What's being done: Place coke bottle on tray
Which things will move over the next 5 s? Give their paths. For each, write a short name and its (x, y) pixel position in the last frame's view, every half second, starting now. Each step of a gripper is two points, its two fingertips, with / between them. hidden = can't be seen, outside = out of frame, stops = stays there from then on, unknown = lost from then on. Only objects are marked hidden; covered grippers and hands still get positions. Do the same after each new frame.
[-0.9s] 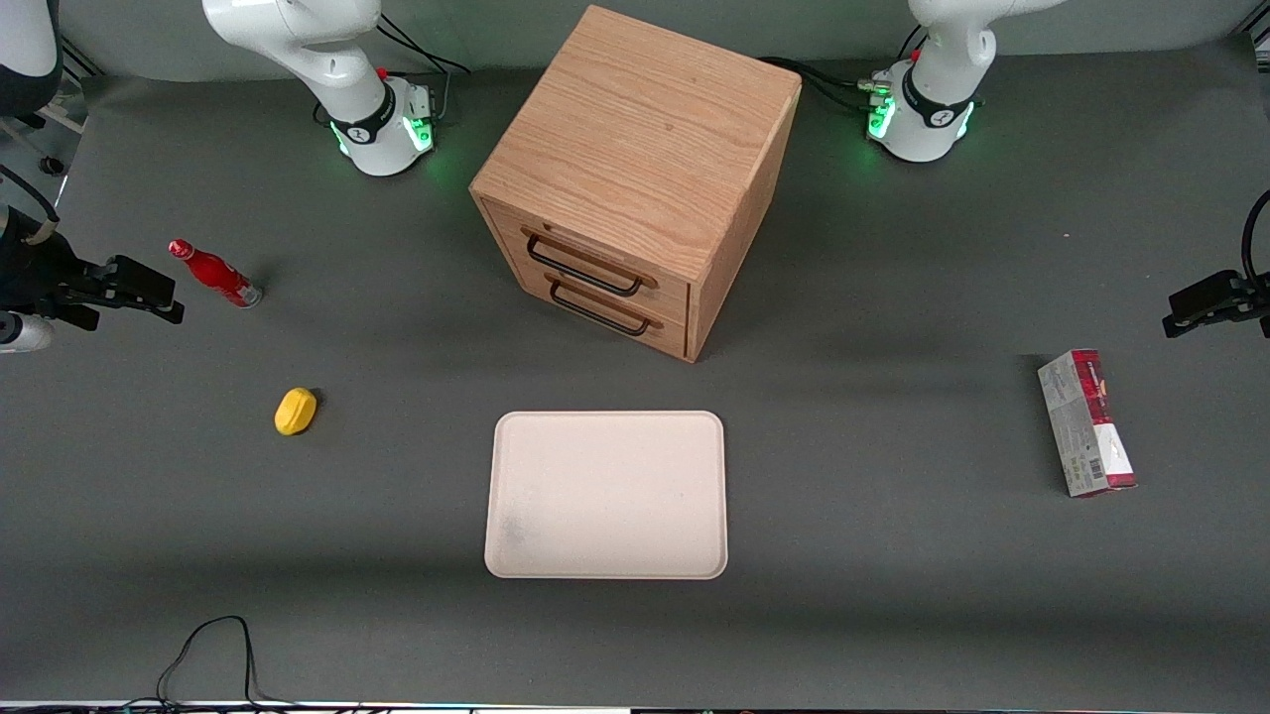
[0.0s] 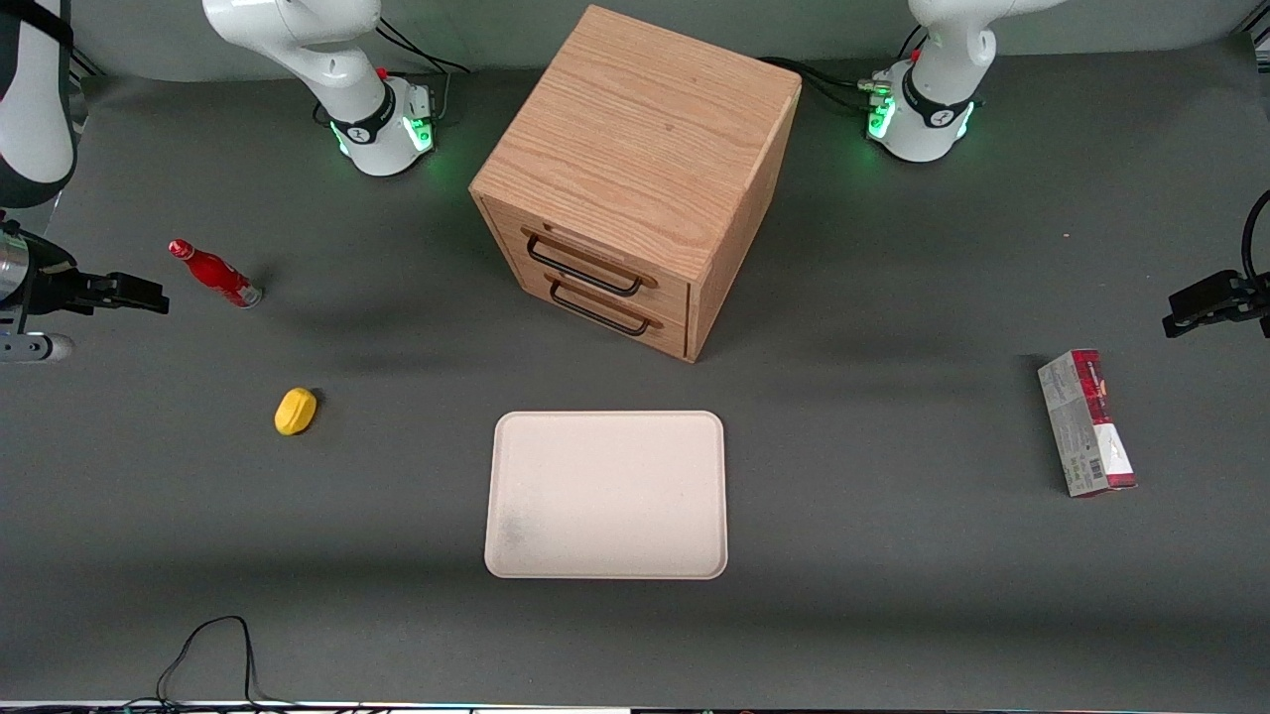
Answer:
red coke bottle: (216, 276) (216, 276) (216, 276) (216, 276) (216, 276) (218, 280) (203, 299) (189, 335) (292, 400) (400, 465) (493, 520)
gripper: (97, 308)/(165, 307) (122, 281)/(174, 279) (158, 275)/(206, 272) (157, 264)/(204, 264) (169, 261)/(214, 260) (189, 261)/(208, 262) (174, 282)/(194, 283) (148, 315)/(173, 316) (203, 341)/(233, 342) (386, 433)/(413, 433) (464, 505)/(487, 506)

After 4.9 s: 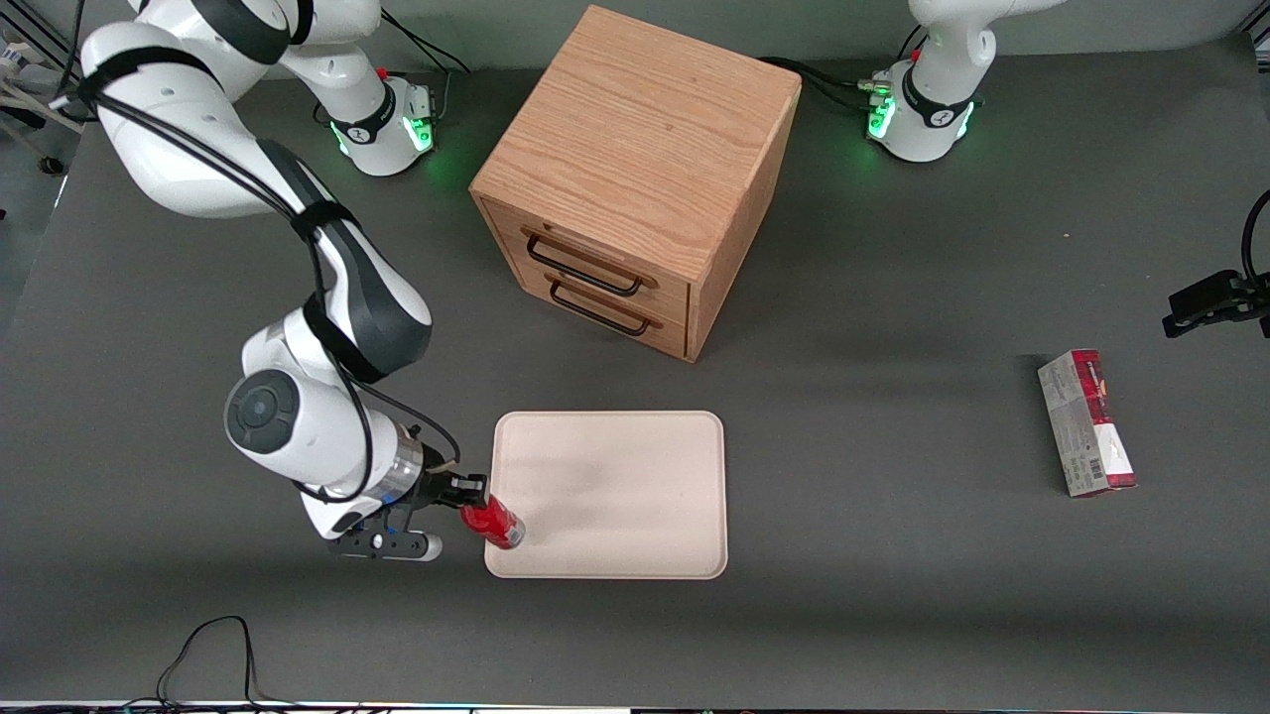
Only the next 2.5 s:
red coke bottle: (490, 520) (506, 522) stops
gripper: (461, 502)/(484, 503) (477, 506)/(500, 506) (481, 506)/(508, 507) (461, 514)/(517, 515) (405, 507)/(467, 506) (297, 460)/(370, 461)

